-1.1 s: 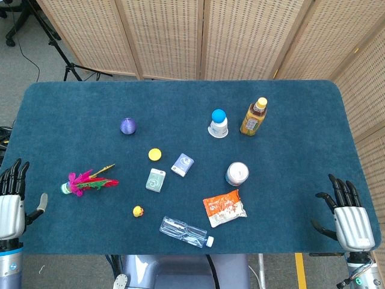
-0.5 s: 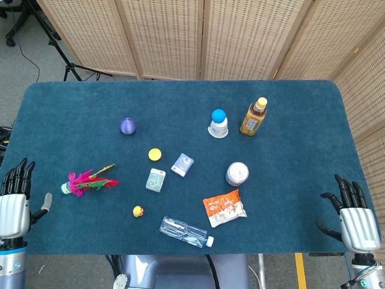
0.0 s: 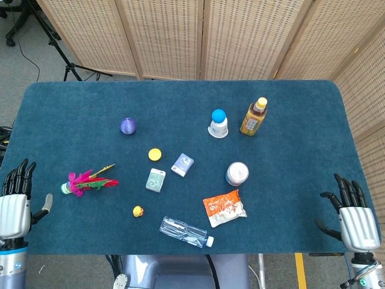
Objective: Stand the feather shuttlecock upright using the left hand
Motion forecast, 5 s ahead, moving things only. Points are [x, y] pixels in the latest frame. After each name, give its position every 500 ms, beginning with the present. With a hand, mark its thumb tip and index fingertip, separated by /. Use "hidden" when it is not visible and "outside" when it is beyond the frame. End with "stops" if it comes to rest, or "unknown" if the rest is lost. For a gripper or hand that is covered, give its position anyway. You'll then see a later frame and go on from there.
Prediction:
colorful feather shuttlecock: [87, 182] [87, 182] [87, 182] [87, 182] [87, 182] [87, 182] [88, 182] [97, 178] [103, 172] [104, 175] [103, 176]
left robot hand: [50, 195]/[34, 163] [66, 187]/[57, 154] [85, 187]/[84, 159] [100, 189]/[103, 169] [106, 191]/[110, 176] [104, 188]/[108, 178] [105, 185]/[108, 179] [102, 178]/[104, 174] [95, 170]/[98, 166] [90, 167]/[92, 164] [89, 167]/[91, 164]

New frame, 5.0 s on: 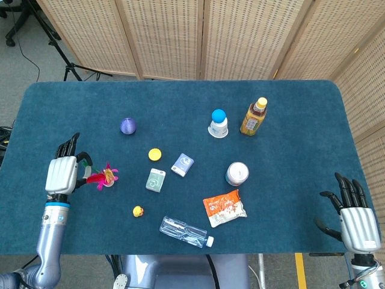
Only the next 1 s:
left robot hand: [89, 167]/[91, 164] [94, 170]/[93, 158] [88, 177]/[84, 153]

